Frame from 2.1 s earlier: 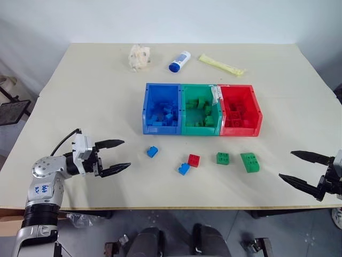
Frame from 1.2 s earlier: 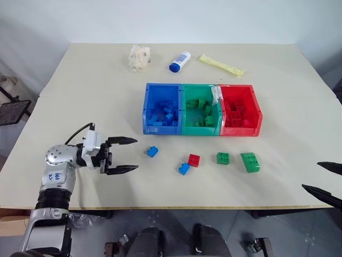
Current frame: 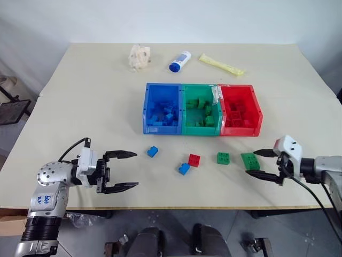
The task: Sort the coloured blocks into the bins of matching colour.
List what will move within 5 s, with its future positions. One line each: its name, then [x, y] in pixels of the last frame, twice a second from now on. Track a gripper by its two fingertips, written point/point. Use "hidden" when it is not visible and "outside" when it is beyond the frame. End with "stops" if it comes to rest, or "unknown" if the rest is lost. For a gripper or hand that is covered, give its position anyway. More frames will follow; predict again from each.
large green block: [250, 162] [243, 147] [234, 127] [202, 114] [193, 111] [194, 111] [194, 111] [194, 111] [194, 111] [193, 111] [191, 110]
small green block: [223, 158] [223, 158] [223, 158] [220, 158] [221, 158] [222, 158] [221, 158] [221, 156] [222, 154] [218, 130] [201, 115]
left gripper: [137, 155]/[139, 183] [138, 153]/[140, 181] [139, 150]/[141, 178] [140, 145]/[142, 172] [139, 145]/[141, 171] [131, 149]/[134, 175] [127, 151]/[130, 177] [129, 152]/[134, 178] [133, 154]/[138, 181] [135, 150]/[140, 176] [137, 148]/[142, 175]
right gripper: [253, 153]/[245, 171] [245, 141]/[239, 156] [238, 127]/[235, 137] [212, 101]/[204, 118] [224, 125]/[218, 147] [256, 151]/[251, 176] [259, 150]/[254, 175] [242, 147]/[237, 167] [226, 148]/[221, 160] [219, 126]/[214, 136] [209, 103]/[202, 120]

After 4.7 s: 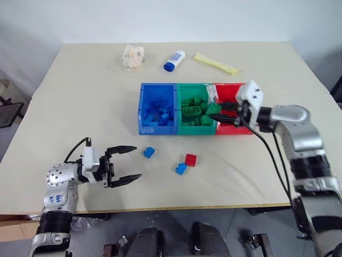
small green block: [213, 110] [193, 118] [187, 122] [190, 122] [191, 122] [190, 122] [189, 122] [190, 122] [188, 122] stops
red block: [190, 160] [190, 160] [192, 160] [193, 160] [194, 161] [194, 161] [193, 160] [214, 140] [231, 117] [236, 113] [234, 113]
left gripper: [137, 148]/[142, 175] [138, 148]/[142, 175] [137, 147]/[142, 174] [138, 146]/[142, 173] [138, 146]/[142, 173] [138, 148]/[142, 175] [138, 149]/[142, 176] [138, 147]/[142, 173] [141, 144]/[144, 170] [143, 143]/[146, 170] [133, 150]/[138, 177]
right gripper: [214, 105]/[208, 116] [205, 102]/[198, 122] [228, 132]/[227, 158] [260, 155]/[260, 184] [237, 150]/[236, 177] [205, 149]/[202, 171] [195, 152]/[192, 167] [217, 136]/[211, 147] [241, 108]/[231, 121] [246, 105]/[235, 124] [256, 132]/[254, 157]

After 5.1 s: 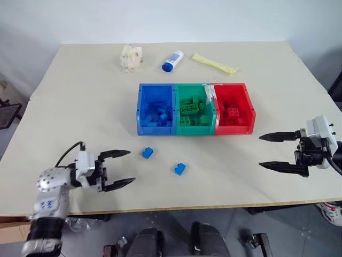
large green block: [189, 109] [191, 109] [194, 109] stops
small green block: [185, 122] [187, 122] [190, 122] stops
red block: [233, 112] [236, 113] [239, 113] [243, 114] [244, 115] [244, 115] [244, 115] [240, 114] stops
blue block: [180, 169] [182, 169] [183, 169] [187, 169] [188, 168] [181, 149] [174, 125] [167, 114] stops
blue block: [148, 153] [149, 152] [152, 152] stops
left gripper: [131, 152]/[136, 178] [129, 162]/[137, 190] [159, 157]/[168, 184] [184, 153]/[192, 177] [192, 159]/[196, 174] [186, 141]/[191, 152] [177, 116]/[185, 126] [156, 108]/[166, 130] [113, 152]/[120, 175] [129, 149]/[137, 172] [153, 144]/[160, 158]
right gripper: [259, 138]/[259, 164] [251, 133]/[250, 158] [243, 138]/[244, 164] [245, 143]/[245, 169] [247, 142]/[245, 168] [250, 136]/[246, 162] [253, 129]/[248, 154] [256, 124]/[250, 149] [254, 131]/[253, 156] [251, 126]/[250, 154] [248, 130]/[246, 159]

